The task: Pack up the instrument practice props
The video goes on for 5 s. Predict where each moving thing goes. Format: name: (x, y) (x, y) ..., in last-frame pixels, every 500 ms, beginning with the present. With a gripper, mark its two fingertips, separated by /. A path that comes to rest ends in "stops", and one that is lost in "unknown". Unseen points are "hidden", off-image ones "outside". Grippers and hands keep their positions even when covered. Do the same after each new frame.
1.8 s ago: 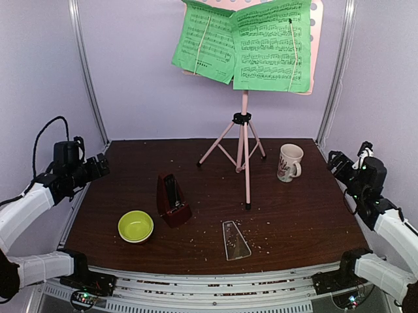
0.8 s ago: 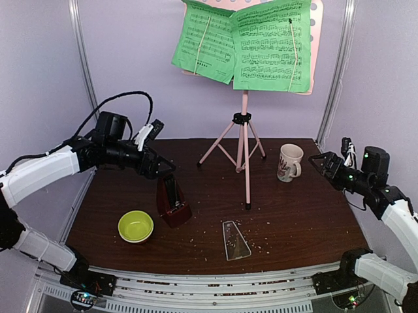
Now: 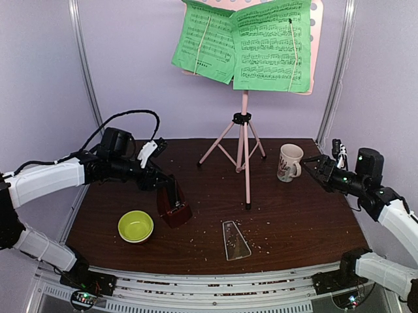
dark red metronome: (173, 202) (188, 220) (193, 228) (193, 229) (193, 229) (193, 229) (194, 229) (195, 229) (197, 230) stops
robot's left gripper: (166, 174)/(171, 182) (182, 189)/(183, 197) (184, 186)/(186, 206) (157, 197)/(164, 202) (163, 214)/(170, 216) (169, 217)/(175, 219) (174, 214)/(179, 216) (185, 214)/(191, 218) (154, 140)/(175, 153) (125, 144)/(145, 153) (127, 144)/(147, 154)
robot's right gripper: (300, 162)/(310, 173) (273, 175)/(284, 177) (240, 198)/(252, 190) (224, 231)/(233, 226) (211, 243)/(220, 240) (208, 239)/(214, 237) (204, 241)/(210, 239) (212, 239)/(226, 234) (212, 219)/(234, 205) (188, 225)/(211, 204) (190, 226)/(210, 207)

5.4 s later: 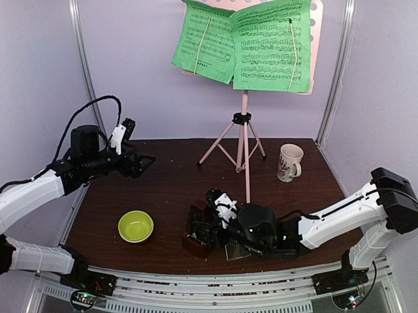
robot's left gripper: (140, 149)/(155, 159) (178, 176)/(181, 188) (190, 190)/(189, 199) (193, 198)/(191, 203) (193, 198)/(192, 203) (193, 198)/(192, 203) (175, 167)/(181, 184) (179, 199)/(189, 217) (189, 208)/(199, 226) (191, 208)/(198, 221) (191, 209)/(197, 218)
robot's right gripper: (194, 223)/(210, 209) (197, 222)/(210, 210) (198, 221)/(210, 211) (198, 220)/(211, 210) (196, 218)/(210, 208) (196, 216)/(215, 205) (221, 205)/(246, 191) (267, 190)/(289, 192) stops

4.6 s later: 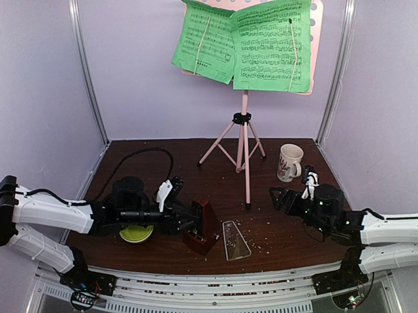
robot's left gripper: (191, 209)/(198, 220) (191, 209)/(197, 218) (192, 210)/(196, 217) (192, 209)/(197, 217) (189, 202)/(199, 217) (194, 207)/(204, 221) (195, 208)/(202, 217) (195, 207)/(202, 218) (182, 212)/(194, 227) (183, 223)/(195, 237) (188, 225)/(200, 238)
robot's right gripper: (271, 189)/(291, 193) (270, 190)/(289, 194) (270, 190)/(289, 194) (269, 190)/(289, 194) (269, 190)/(289, 194) (269, 191)/(289, 194) (268, 191)/(288, 194) (268, 191)/(288, 195) (255, 199)/(272, 201) (226, 225)/(239, 225) (218, 226)/(229, 226)

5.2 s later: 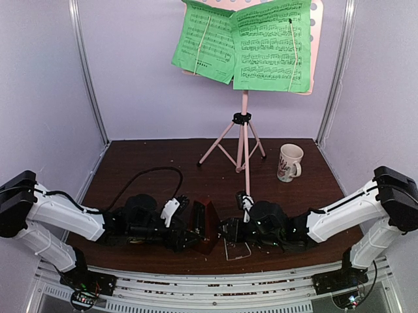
clear plastic metronome cover: (236, 241) (236, 241) (236, 241) (236, 241) (236, 241) (236, 241) (235, 242) (235, 242) (236, 232) (243, 205) (244, 183)
robot's left gripper: (188, 226)/(200, 239) (188, 226)/(200, 239) (188, 217)/(200, 231) (174, 199)/(190, 211) (168, 204)/(185, 215) (167, 204)/(184, 214) (166, 204)/(184, 214) (167, 202)/(185, 212) (171, 199)/(191, 210) (190, 170)/(214, 179) (214, 178)/(235, 187)
robot's right gripper: (217, 227)/(227, 227) (214, 220)/(225, 221) (222, 207)/(238, 208) (242, 217)/(260, 217) (234, 229)/(247, 228) (232, 231)/(239, 230) (234, 231)/(241, 230) (234, 233)/(238, 232) (241, 227)/(241, 227) (250, 198)/(250, 198) (256, 166)/(257, 167)

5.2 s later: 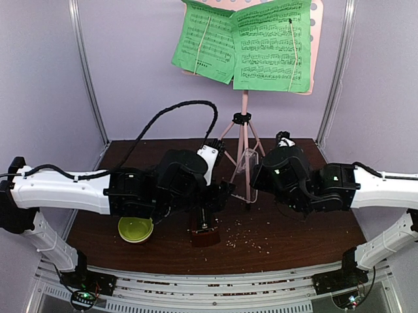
clear plastic metronome cover: (245, 177) (244, 177) (241, 177) (239, 176) (235, 174) (237, 165) (239, 163) (241, 164) (242, 166) (243, 169) (247, 181)
robot's left gripper: (215, 178)/(233, 186) (222, 182)/(231, 187) (225, 184)/(227, 185) (221, 181)/(223, 182) (217, 181)/(218, 182) (216, 176)/(216, 176) (215, 174)/(214, 174) (217, 176)/(217, 177) (219, 179)/(219, 179) (219, 176)/(218, 179) (188, 179)/(195, 184)
robot's right gripper: (257, 168)/(258, 168) (255, 169)/(256, 169) (253, 169)/(253, 169) (247, 168)/(263, 172) (269, 160)/(284, 171) (261, 148)/(258, 151) (267, 143)/(251, 137) (258, 150)/(245, 143) (257, 149)/(245, 143) (255, 147)/(246, 142) (252, 165)/(256, 162)

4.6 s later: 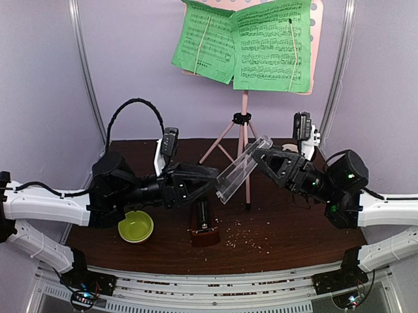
dark red metronome: (204, 220) (204, 220) (204, 220) (208, 220) (213, 219) stops
clear plastic metronome cover: (243, 170) (249, 186) (249, 188) (250, 190) (249, 198) (239, 214) (227, 219) (223, 217) stops
robot's left gripper: (216, 172)/(215, 179) (182, 196)/(193, 200) (179, 225)/(196, 228) (188, 232)/(204, 236) (204, 227)/(219, 232) (168, 156)/(185, 159) (138, 146)/(157, 152) (134, 149)/(154, 156) stops
robot's right gripper: (254, 150)/(248, 146) (252, 172)/(258, 170) (249, 178)/(258, 177) (251, 177)/(260, 176) (253, 183)/(263, 181) (233, 207)/(247, 200) (219, 213)/(233, 204) (216, 213)/(231, 204) stops

